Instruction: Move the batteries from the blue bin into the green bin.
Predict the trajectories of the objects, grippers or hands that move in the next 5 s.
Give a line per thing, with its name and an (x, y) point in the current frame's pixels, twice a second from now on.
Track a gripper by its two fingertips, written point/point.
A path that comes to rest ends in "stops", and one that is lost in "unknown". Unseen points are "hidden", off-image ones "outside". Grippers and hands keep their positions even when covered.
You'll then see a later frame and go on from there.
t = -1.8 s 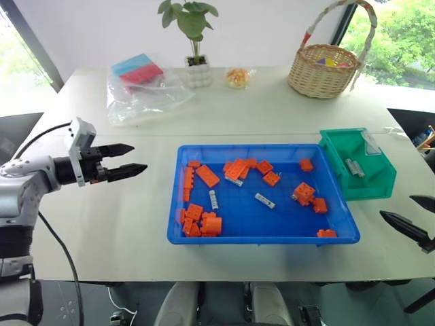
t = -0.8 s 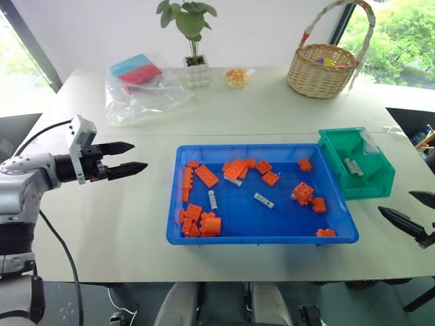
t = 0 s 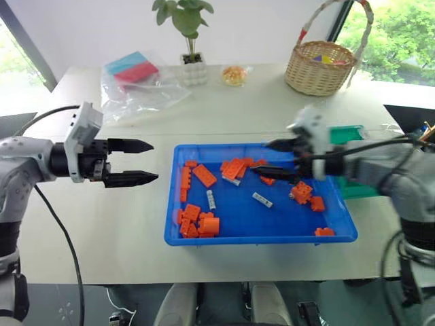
grey battery: (211, 200) (211, 200) (206, 198) (206, 197) (218, 171) (321, 153) (345, 158) hidden hidden hidden hidden
grey battery: (231, 179) hidden hidden hidden (227, 178) (225, 178) (225, 178) (226, 177) (225, 177) (223, 178) (221, 178)
grey battery: (262, 200) (262, 200) hidden hidden (258, 198) (257, 197) (256, 197) (258, 196) (257, 196) (255, 196) (253, 196)
grey battery: (297, 192) hidden hidden hidden (293, 189) (291, 188) (291, 188) (292, 188) (292, 188) (290, 187) (288, 186)
blue bin: (257, 194) (257, 194) (252, 192) (250, 192) (252, 192) (251, 192) (251, 192) (252, 191) (251, 191) (249, 191) (248, 191)
flat orange brick: (233, 169) (232, 169) hidden hidden (229, 168) (227, 168) (227, 168) (228, 167) (227, 167) (225, 168) (223, 168)
square orange brick: (302, 190) hidden hidden hidden (297, 187) (295, 186) (294, 185) (296, 185) (295, 185) (293, 185) (291, 184)
square orange brick: (302, 197) (302, 197) hidden hidden (298, 194) (297, 193) (296, 193) (298, 193) (297, 193) (295, 192) (293, 192)
left gripper: (154, 148)/(159, 176) (156, 158)/(158, 189) (160, 156)/(161, 187) (162, 155)/(162, 186) (165, 156)/(165, 188) (170, 159)/(170, 190) (172, 156)/(173, 187) (173, 153)/(175, 184) (170, 156)/(175, 187) stops
right gripper: (265, 145)/(249, 168) (217, 181)/(199, 196) (212, 190)/(192, 203) (207, 194)/(200, 200) (219, 169)/(216, 173) (320, 152)/(316, 156) (356, 136)/(333, 147) (243, 135)/(239, 162) (225, 166)/(243, 192) (222, 165)/(243, 187) (220, 163)/(243, 181)

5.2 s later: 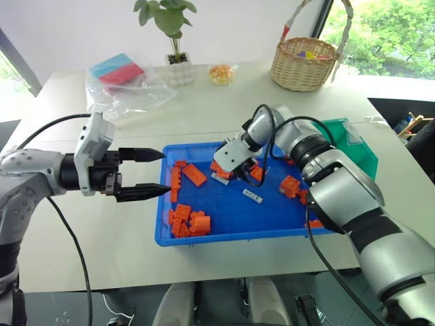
grey battery: (220, 179) (218, 184) (214, 190) (213, 195) (214, 197) (214, 200) (240, 179) (300, 141) (340, 166) hidden (341, 168)
grey battery: (252, 196) (253, 196) (251, 196) hidden hidden hidden hidden (260, 198) (258, 197) (260, 198) (261, 195)
flat orange brick: (224, 168) (221, 164) (226, 175) hidden hidden hidden hidden (238, 179) stops
flat orange brick: (222, 168) (223, 169) (221, 169) (224, 169) (226, 169) (228, 169) stops
square orange brick: (290, 184) (279, 178) (272, 174) hidden hidden hidden hidden (281, 177) stops
small orange brick: (198, 215) (198, 215) (197, 215) (199, 213) (201, 210) (203, 206) stops
square orange brick: (292, 192) (293, 192) (291, 190) hidden hidden hidden hidden (300, 195) (298, 194) (300, 195) hidden
left gripper: (166, 156)/(172, 188) (165, 152)/(171, 183) (167, 151)/(172, 183) (171, 152)/(174, 184) (170, 154)/(173, 186) (169, 156)/(171, 188) (170, 156)/(172, 188) (172, 156)/(174, 188) (173, 157)/(178, 185) (172, 163)/(179, 192) (173, 161)/(180, 189)
right gripper: (219, 163)/(243, 179) (222, 162)/(251, 174) (242, 156)/(251, 165) (231, 159)/(231, 172) (224, 174)/(220, 190) (218, 188)/(209, 209) (242, 177)/(239, 182) (300, 139)/(295, 143) (353, 145)/(339, 156) (294, 155)/(275, 173) (274, 180)/(262, 193)

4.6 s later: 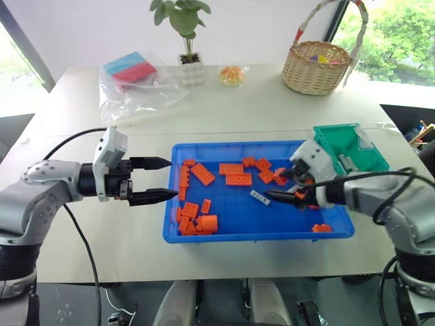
grey battery: (260, 198) (262, 194) (287, 179) (355, 155) (351, 174) hidden hidden (358, 178) (355, 177) hidden hidden
grey battery: (294, 189) hidden hidden (293, 189) (293, 188) (295, 189) (299, 190) (302, 190) hidden (302, 191) (296, 188)
blue bin: (254, 192) (253, 192) (253, 192) (254, 192) (253, 192) (255, 192) (260, 192) (263, 192) (261, 192) (264, 192) (258, 192)
flat orange brick: (238, 179) (237, 179) (237, 179) (237, 179) (237, 179) (238, 179) (243, 179) (245, 180) (244, 180) (247, 180) (240, 179)
flat orange brick: (230, 169) (230, 169) (229, 169) (230, 169) (229, 169) (231, 169) (235, 169) (238, 169) (236, 169) (239, 169) (232, 169)
small orange brick: (205, 206) (205, 206) (205, 206) (205, 206) (204, 206) (205, 206) (209, 206) (213, 206) (211, 206) (214, 206) (208, 207)
left gripper: (172, 164)/(179, 192) (173, 160)/(180, 188) (176, 157)/(183, 185) (180, 155)/(186, 184) (181, 155)/(188, 185) (183, 155)/(190, 185) (185, 151)/(192, 180) (184, 149)/(191, 178) (184, 150)/(191, 179) (184, 146)/(192, 175) (184, 146)/(191, 176)
right gripper: (281, 173)/(264, 193) (272, 181)/(262, 193) (286, 176)/(282, 181) (357, 138)/(345, 147) (344, 141)/(324, 160) (316, 160)/(300, 180) (313, 178)/(290, 195) (298, 193)/(287, 207) (290, 192)/(284, 198) (260, 175)/(255, 178) (299, 165)/(297, 181)

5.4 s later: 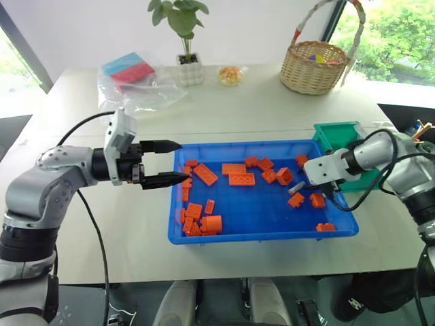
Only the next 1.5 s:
grey battery: (296, 188) (289, 190) (331, 149) (358, 168)
square orange brick: (284, 176) (282, 160) stops
right gripper: (299, 173)/(302, 188) (294, 185)/(292, 190) (338, 144)/(332, 148) (369, 149)/(352, 156)

